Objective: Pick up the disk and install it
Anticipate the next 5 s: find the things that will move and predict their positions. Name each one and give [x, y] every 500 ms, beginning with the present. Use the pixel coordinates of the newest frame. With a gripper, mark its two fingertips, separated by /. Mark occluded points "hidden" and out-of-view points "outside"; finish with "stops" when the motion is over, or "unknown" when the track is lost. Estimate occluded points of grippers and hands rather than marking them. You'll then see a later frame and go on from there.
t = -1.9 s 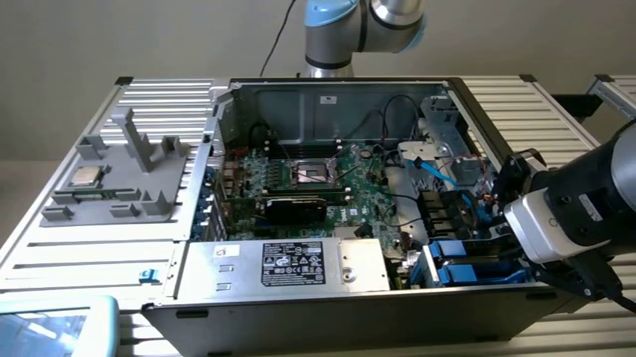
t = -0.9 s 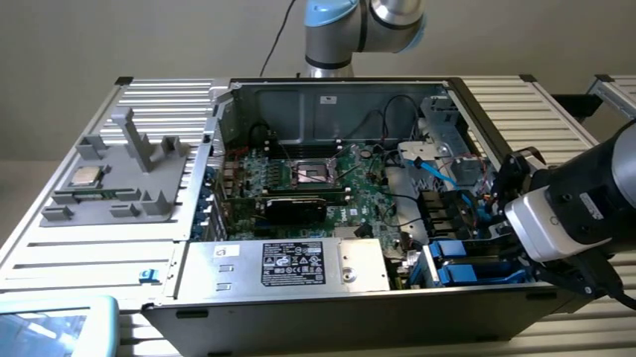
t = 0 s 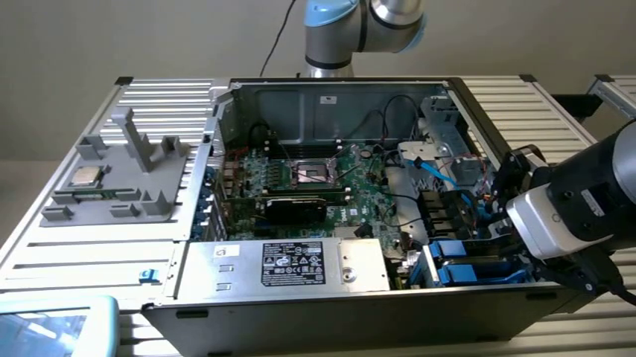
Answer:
gripper: [492, 221]/[507, 248] [492, 219]/[507, 247] [492, 218]/[506, 246] [492, 219]/[506, 244] [494, 225]/[502, 239] [496, 229]/[499, 234] [495, 229]/[498, 234] [495, 220]/[498, 226] stops

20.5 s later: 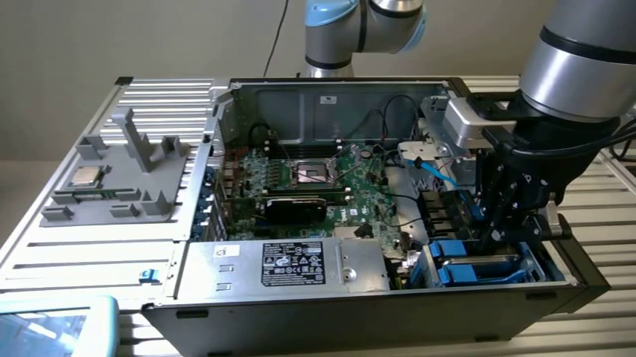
gripper: [485, 238]/[488, 242] [486, 238]/[488, 242] [487, 238]/[489, 243] [487, 238]/[489, 243] [487, 239]/[489, 243] [486, 238]/[490, 245] [487, 231]/[496, 246] [496, 224]/[506, 239] [502, 217]/[513, 232] [507, 209]/[519, 223] [501, 205]/[513, 219]

